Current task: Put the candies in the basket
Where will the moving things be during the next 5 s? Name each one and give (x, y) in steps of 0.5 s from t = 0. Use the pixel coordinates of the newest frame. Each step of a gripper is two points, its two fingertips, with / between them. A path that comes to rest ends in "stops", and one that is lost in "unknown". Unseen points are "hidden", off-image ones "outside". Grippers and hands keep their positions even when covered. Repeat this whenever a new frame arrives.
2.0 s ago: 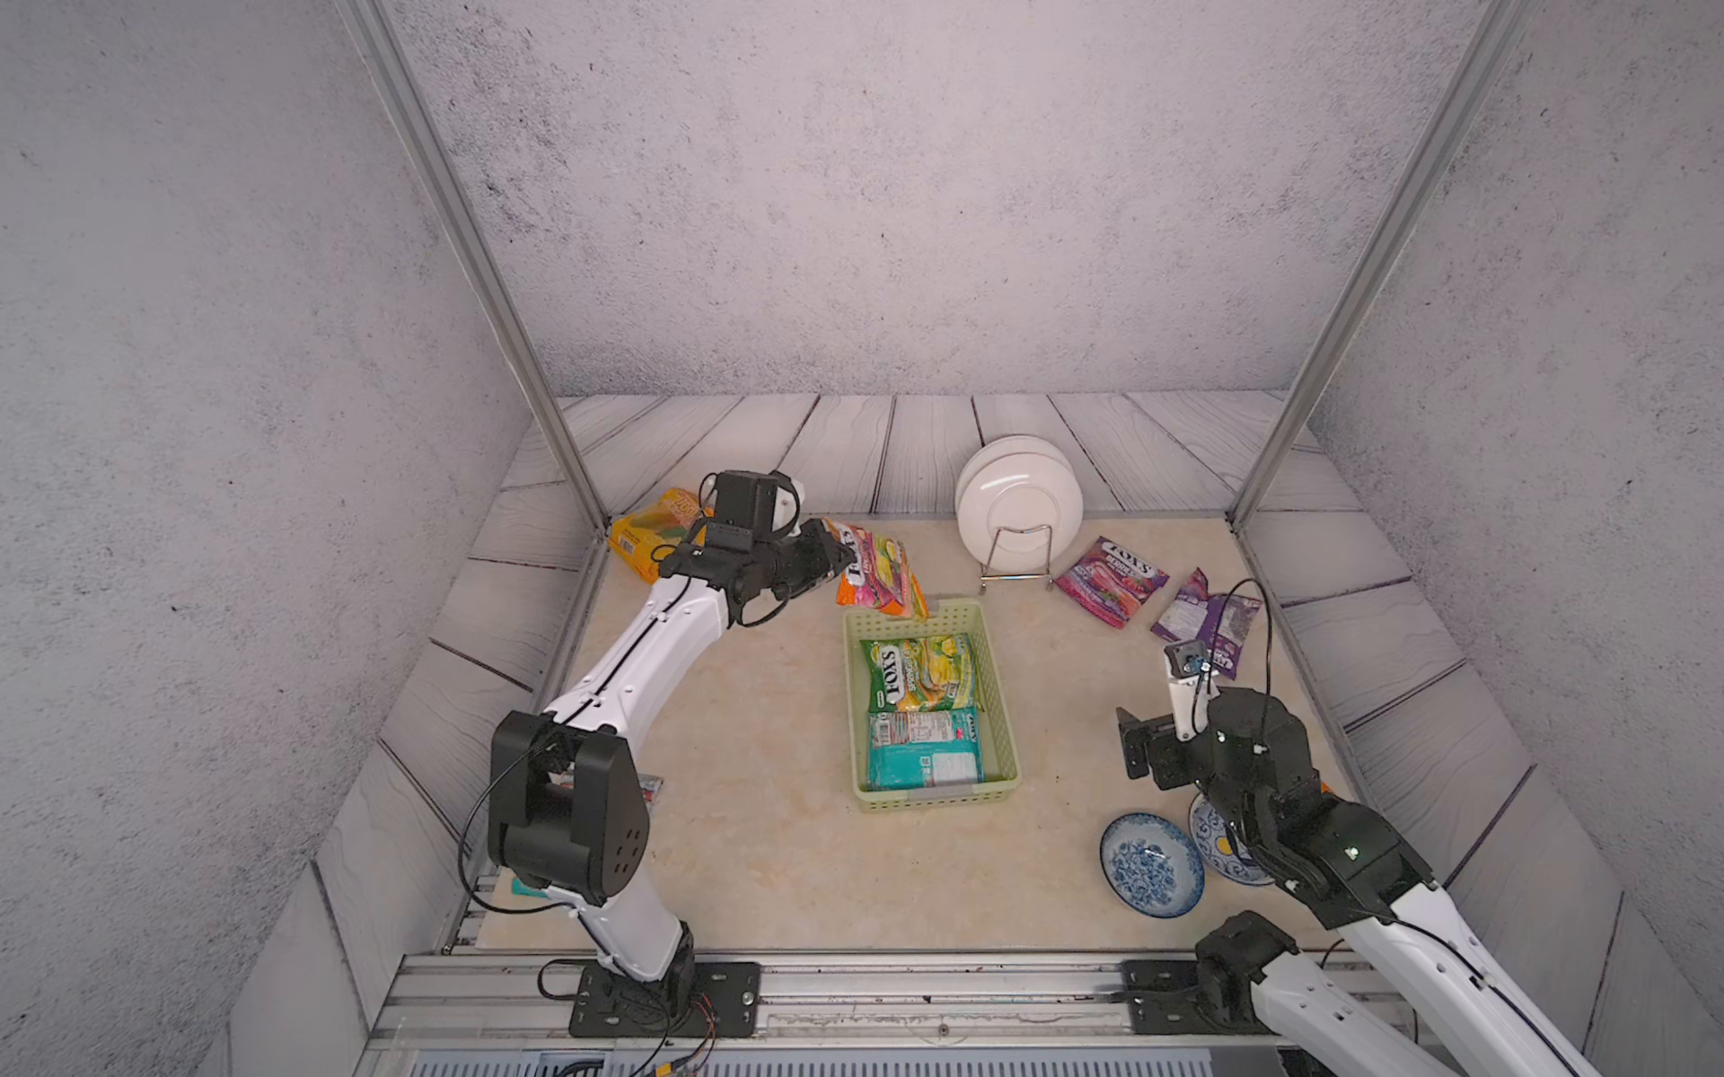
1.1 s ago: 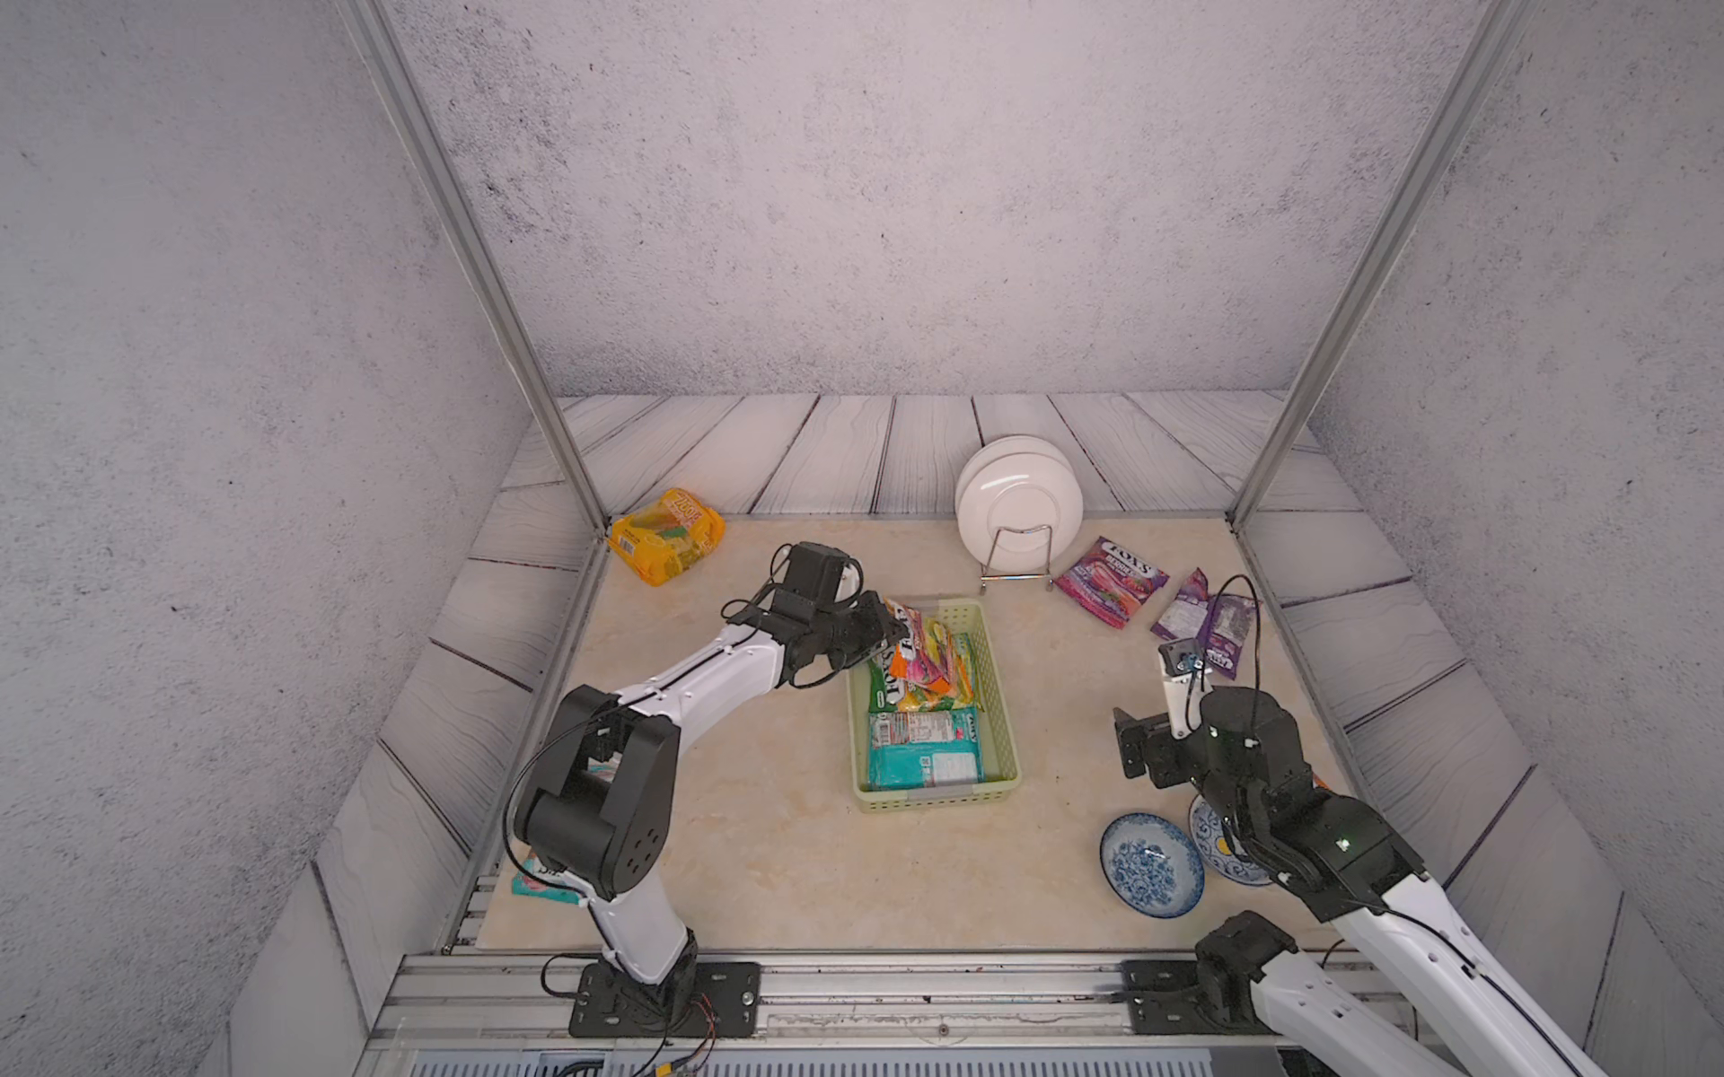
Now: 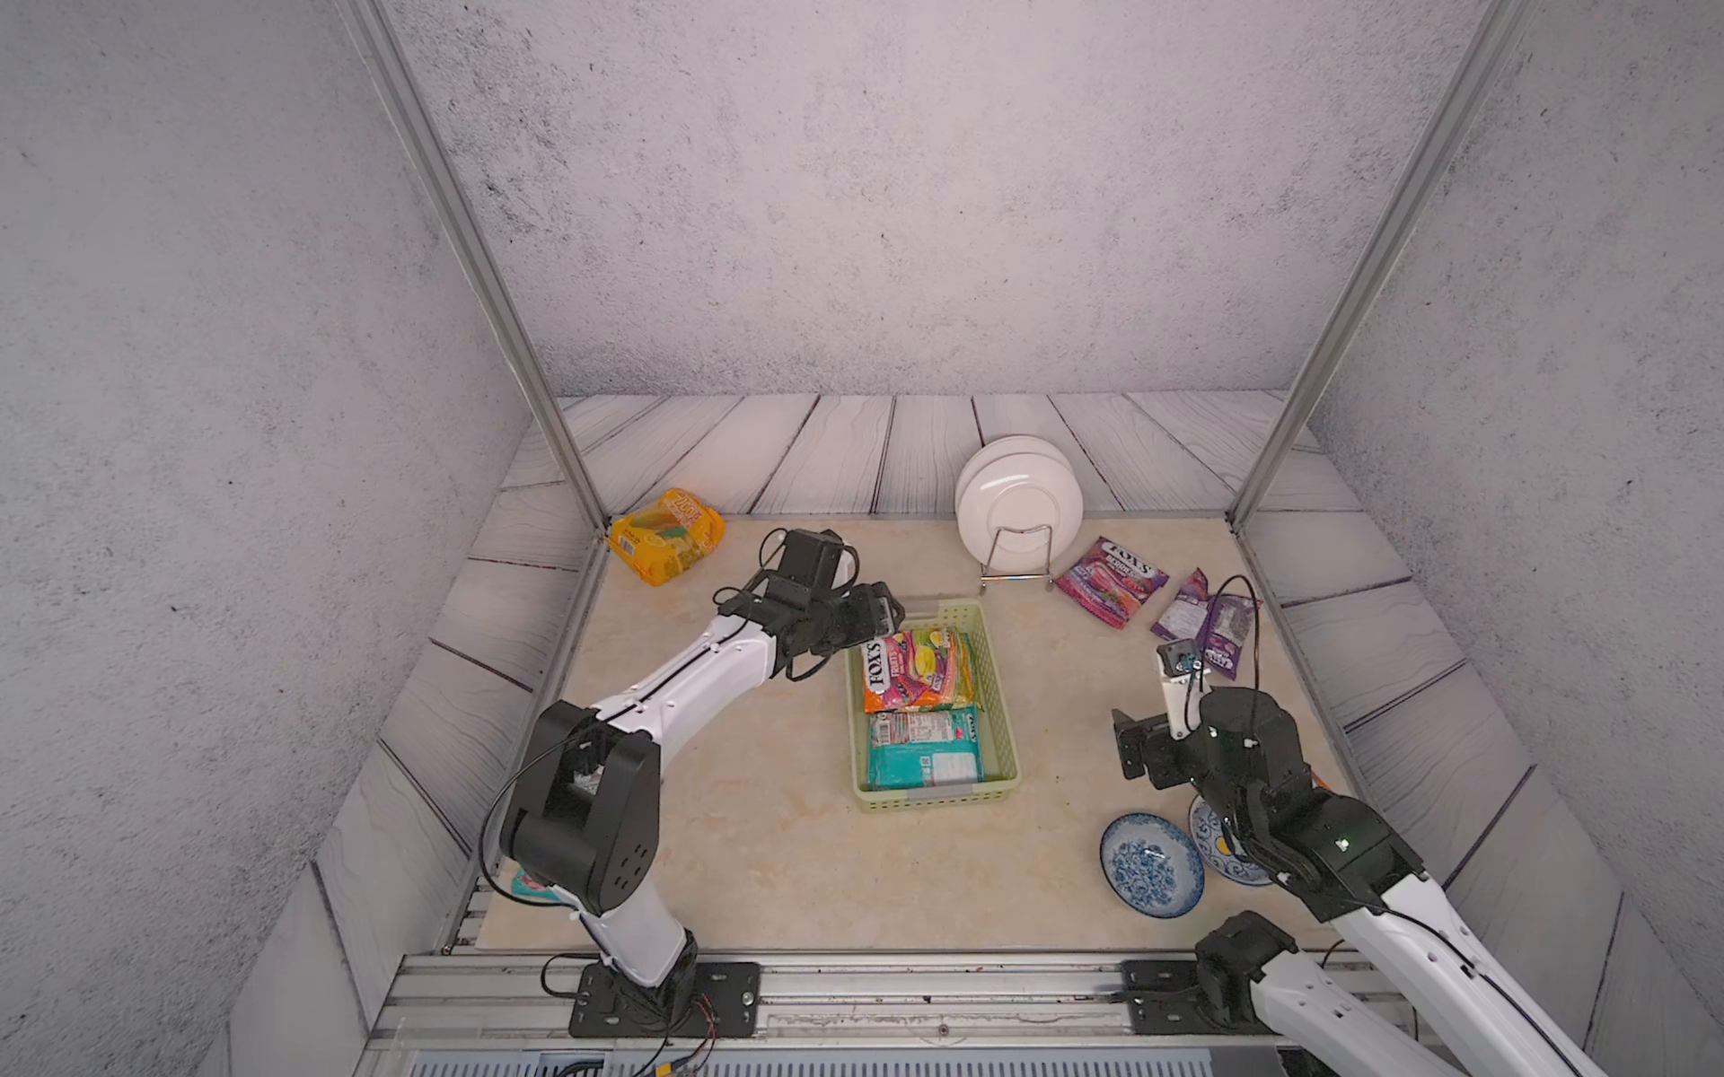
purple candy bag: (1204, 622) (1204, 622) (1204, 622) hidden (1204, 622) (1204, 622) (1204, 622) (1204, 622) (1204, 622) (1186, 645) (1164, 648)
robot's left gripper: (862, 627)/(904, 613) (834, 592)/(893, 594) (777, 580)/(846, 604) (724, 607)/(794, 624) (717, 601)/(789, 618) stops
robot's right gripper: (1116, 714)/(1196, 691) (1115, 712)/(1194, 690) (1116, 680)/(1197, 670) (1123, 640)/(1200, 630) (1141, 643)/(1204, 625) (1178, 659)/(1214, 648) (1179, 657)/(1205, 648) (1181, 651)/(1195, 645) (1178, 656)/(1180, 656) (1160, 646)/(1162, 646) (1150, 644)/(1152, 645)

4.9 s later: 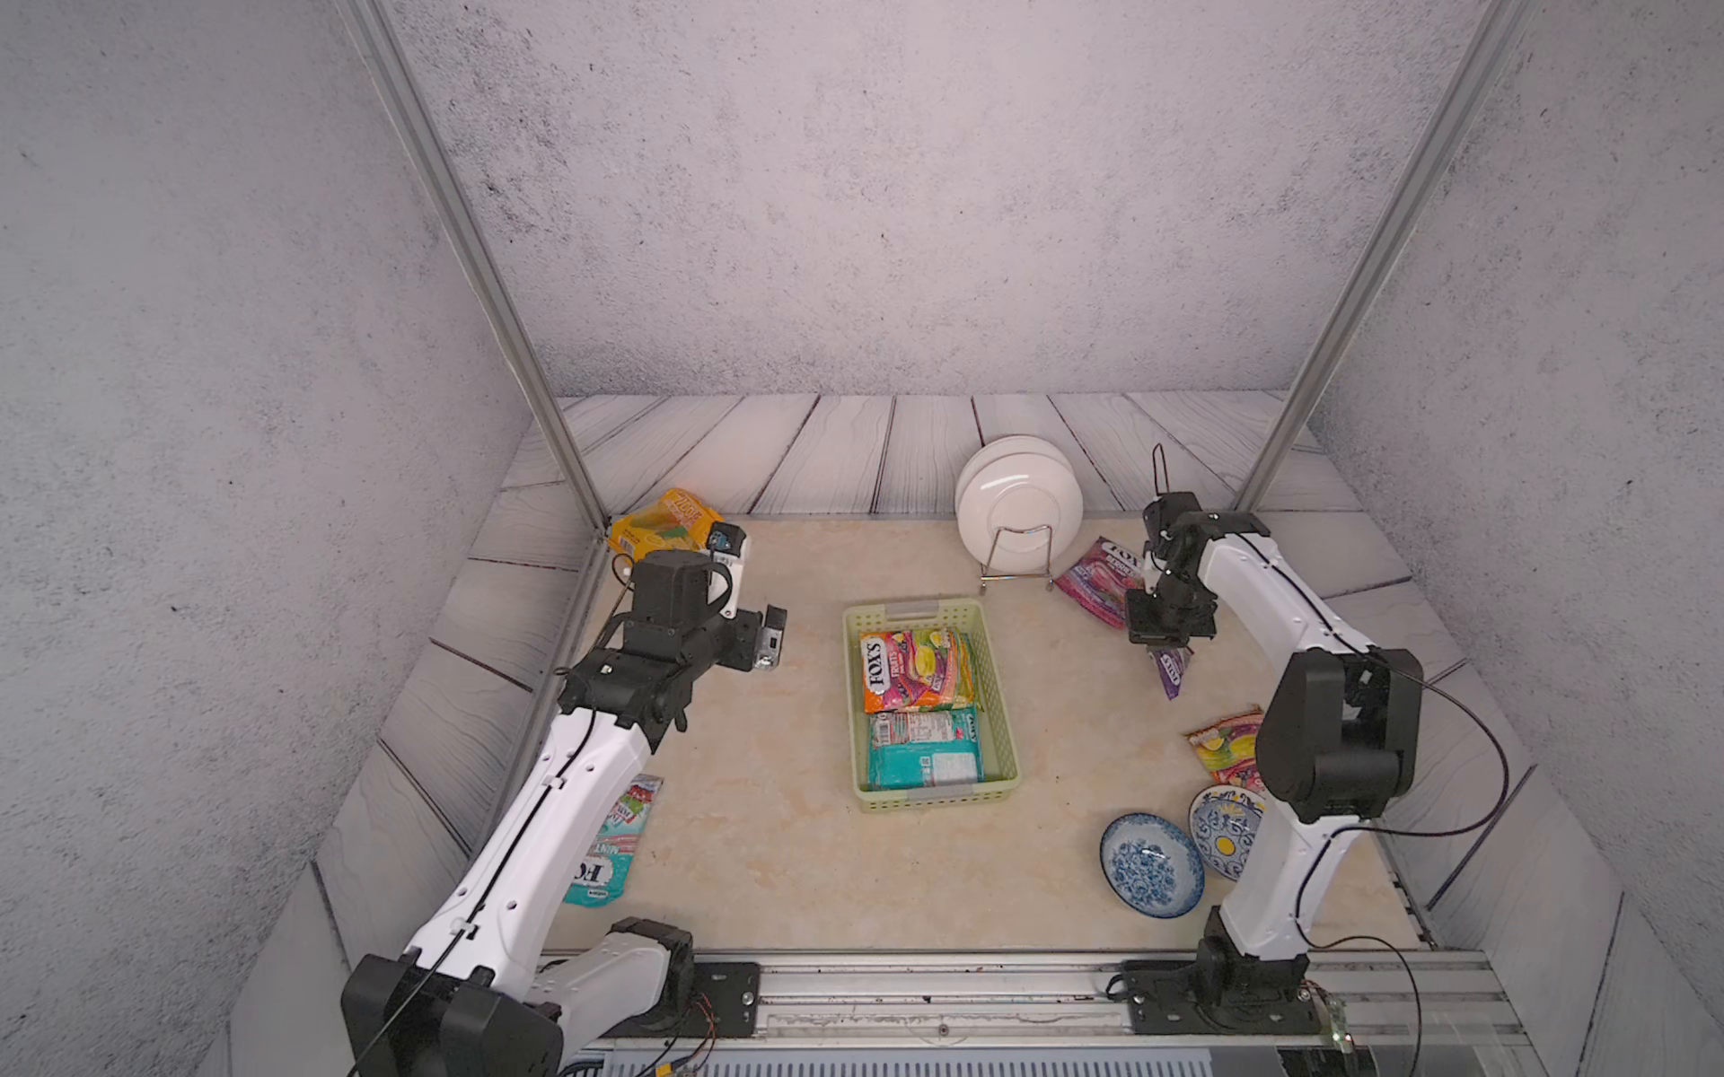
purple candy bag: (1169, 649) (1142, 642) (1125, 653) (1083, 671) (1042, 686) (1006, 700) (988, 715) (971, 733) (936, 745) stops
robot's right gripper: (1151, 647)/(1153, 647) (1146, 636)/(1148, 636) (1133, 639)/(1135, 640) (1095, 643)/(1097, 644) (1049, 665)/(1050, 665) (1004, 690)/(1005, 690) (996, 705)/(998, 705) (959, 727)/(961, 726) (897, 693)/(916, 690) (900, 687)/(928, 679) (921, 733)/(935, 728)

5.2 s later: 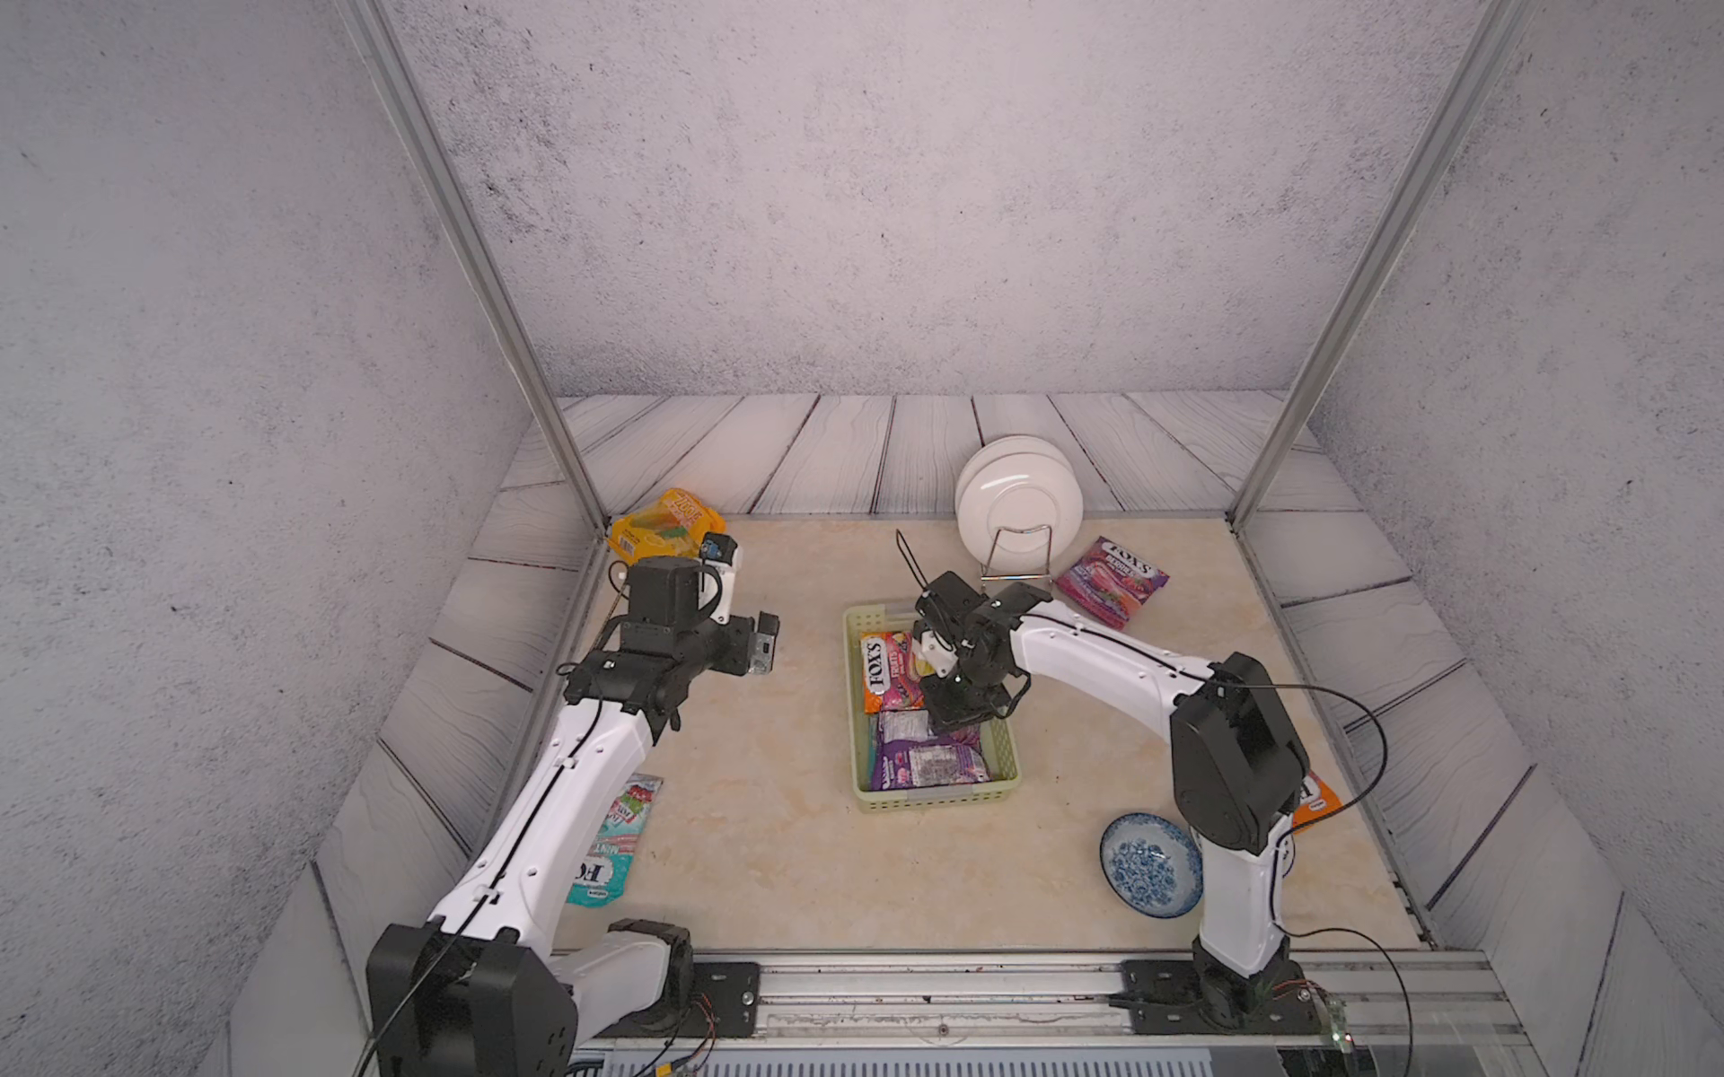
robot's left gripper: (706, 612)/(776, 625) (707, 613)/(777, 626) (707, 613)/(777, 626) (704, 613)/(774, 627) (686, 618)/(758, 638) (671, 658)/(741, 689) (638, 717)/(701, 755) (595, 767)/(654, 806) (578, 818)/(633, 852) (597, 836)/(614, 846) (605, 820)/(613, 826)
robot's right gripper: (932, 731)/(949, 726) (935, 759)/(953, 752) (927, 747)/(951, 737) (905, 749)/(931, 736) (911, 737)/(942, 719) (961, 707)/(1014, 672) (1048, 692)/(1118, 652) (1098, 696)/(1174, 661) (1103, 689)/(1181, 657) stops

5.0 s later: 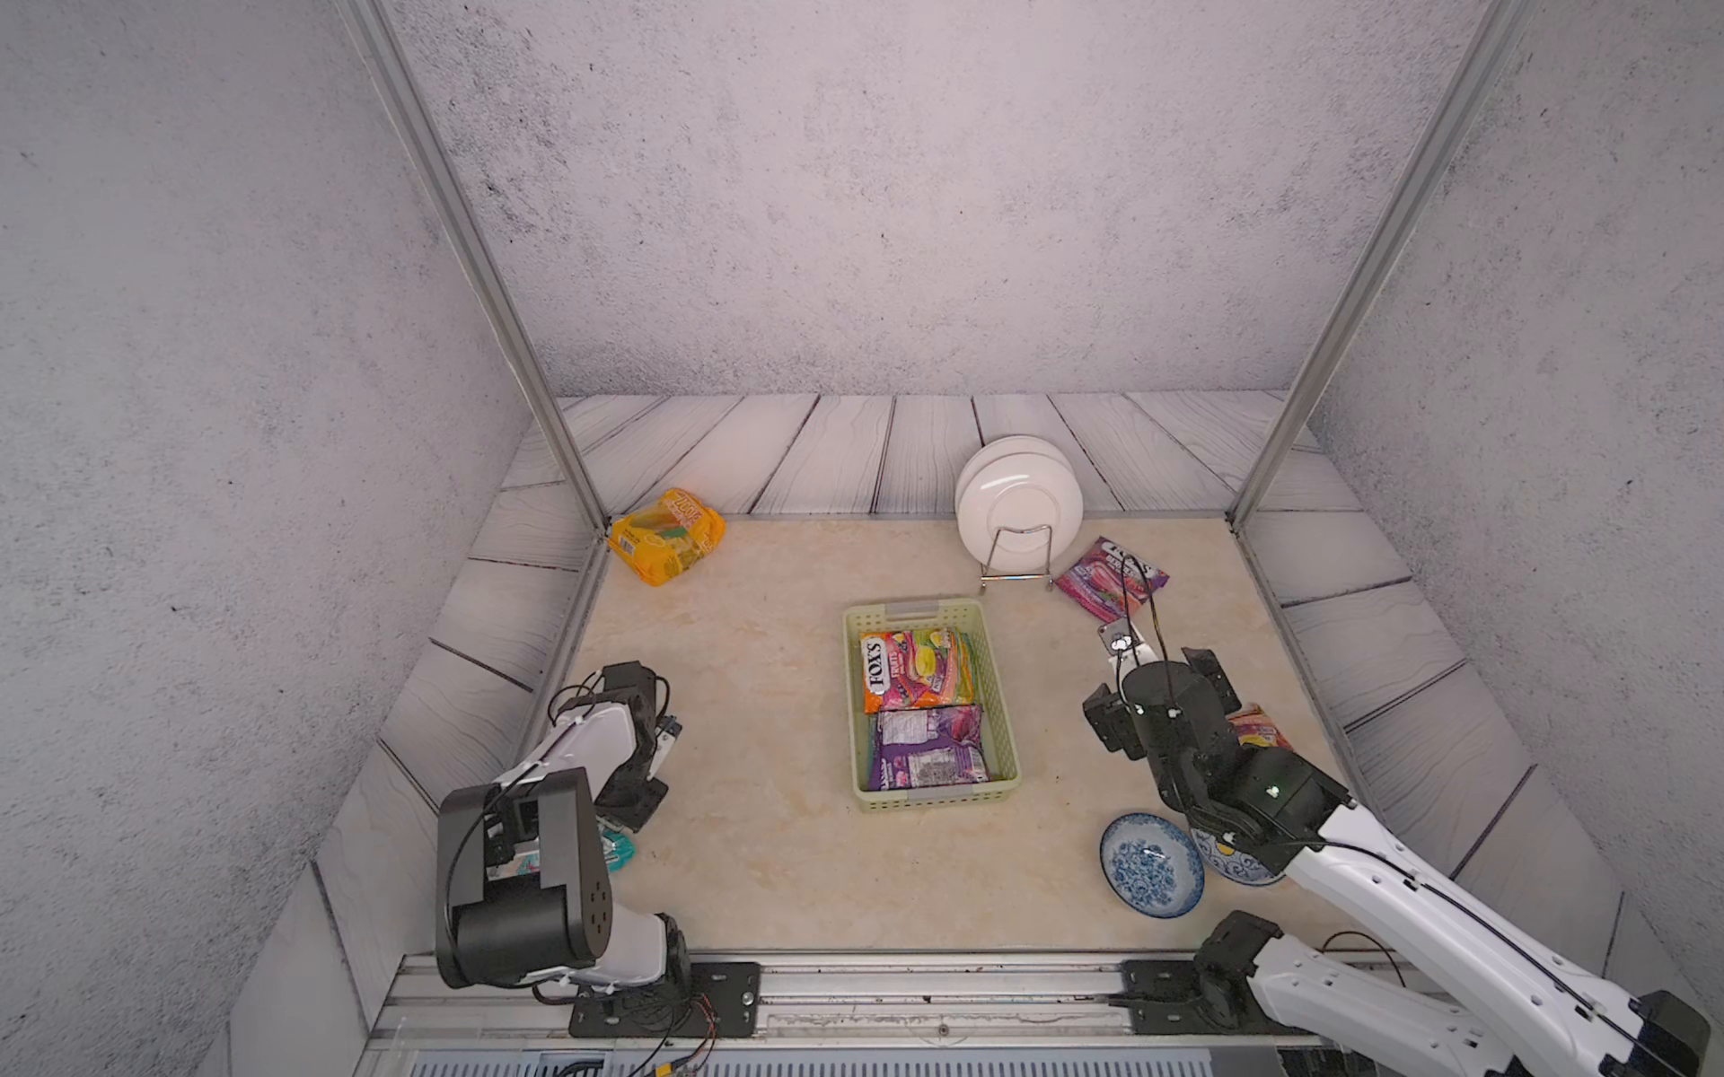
teal Fox's candy bag: (609, 819) (641, 751) hidden (902, 641) (906, 646) (911, 655) stops
robot's left gripper: (605, 820)/(613, 826) (644, 740)/(652, 746) (731, 658)/(736, 668) (835, 631)/(835, 642) (910, 636)/(907, 646) (904, 642)/(901, 651) (899, 635)/(886, 695) (901, 601)/(915, 652) (889, 634)/(919, 666) (883, 640)/(919, 666) (845, 593)/(894, 627)

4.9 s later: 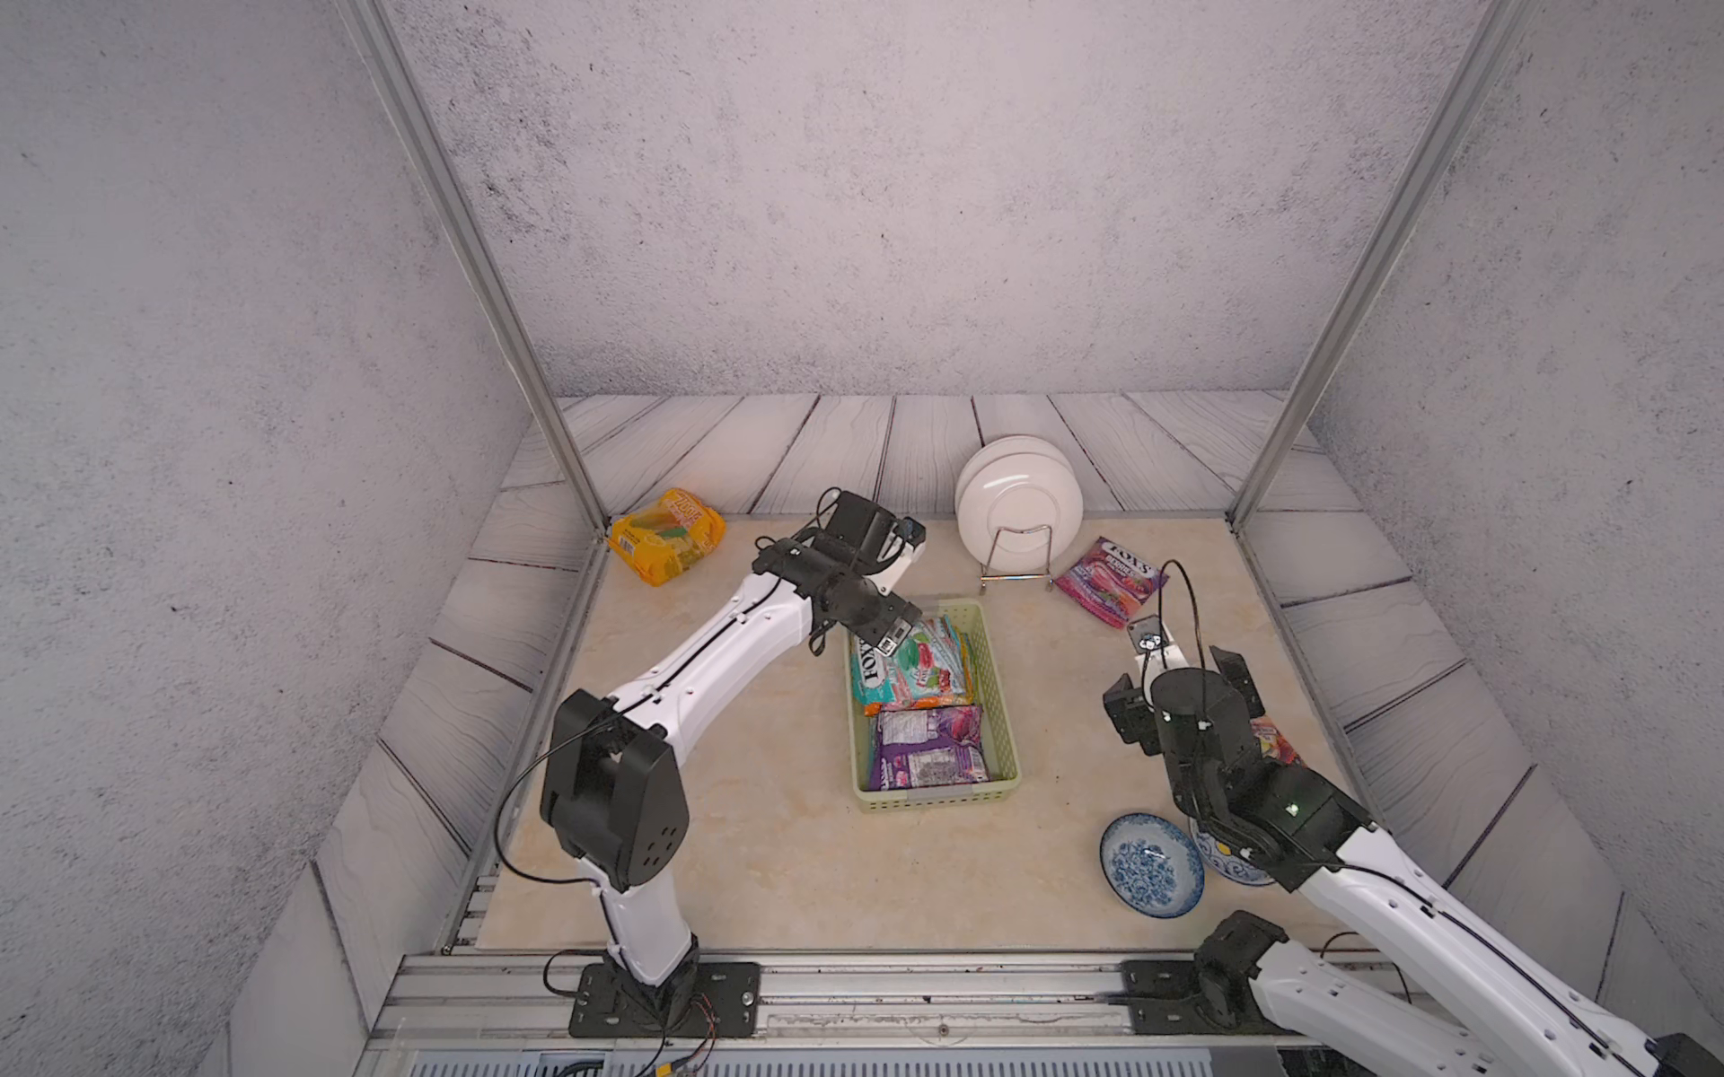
pink and purple Fox's candy bag: (1110, 582) (1110, 582) (1110, 582) (1110, 582) (1110, 582) (1110, 582) (1110, 582) (1116, 586) (1121, 596) (1120, 628) (1104, 673)
robot's left gripper: (860, 596)/(906, 630) (778, 603)/(842, 635) (692, 607)/(763, 621) (671, 608)/(745, 614) (668, 609)/(742, 613) (668, 608)/(742, 613) (667, 607)/(741, 612) (666, 607)/(741, 612) (673, 607)/(747, 612) (681, 606)/(755, 614) (687, 607)/(759, 614)
robot's right gripper: (1130, 676)/(1214, 652) (1104, 654)/(1183, 623) (1075, 620)/(1142, 594) (1079, 622)/(1133, 602) (1080, 625)/(1121, 607) (1091, 622)/(1121, 604) (1098, 615)/(1118, 601) (1112, 610)/(1113, 609) (1118, 622)/(1120, 621) (1123, 640)/(1125, 640) (1120, 637)/(1122, 637)

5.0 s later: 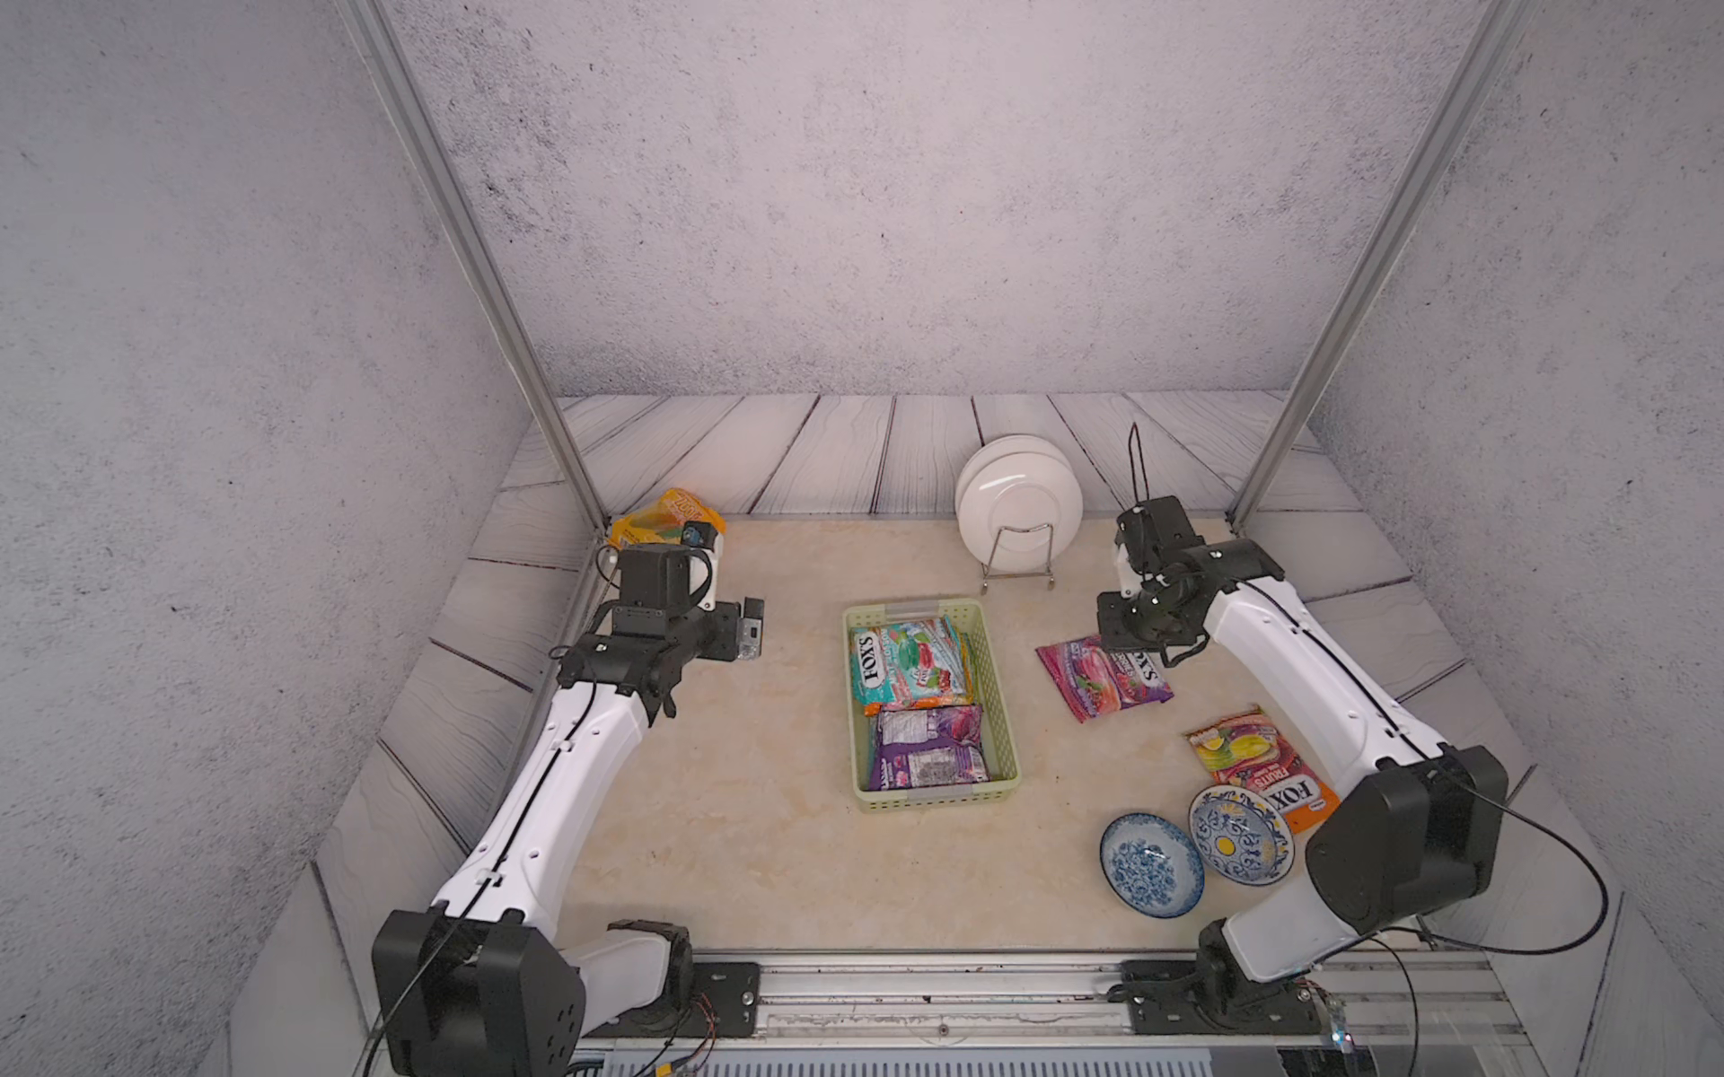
pink and purple Fox's candy bag: (1104, 673) (1104, 673) (1104, 673) (1106, 673) (1107, 674) (1098, 675) (1062, 670) (1016, 662) (991, 686) (970, 712) (945, 743)
robot's right gripper: (1120, 637)/(1122, 637) (1100, 642)/(1123, 642) (1058, 657)/(1098, 651) (1049, 679)/(1081, 670) (1070, 675)/(1071, 675) (1077, 662)/(1079, 662) (1080, 652)/(1082, 652) (1022, 636)/(1024, 636) (994, 658)/(996, 658) (976, 684)/(978, 685) (910, 706)/(912, 707)

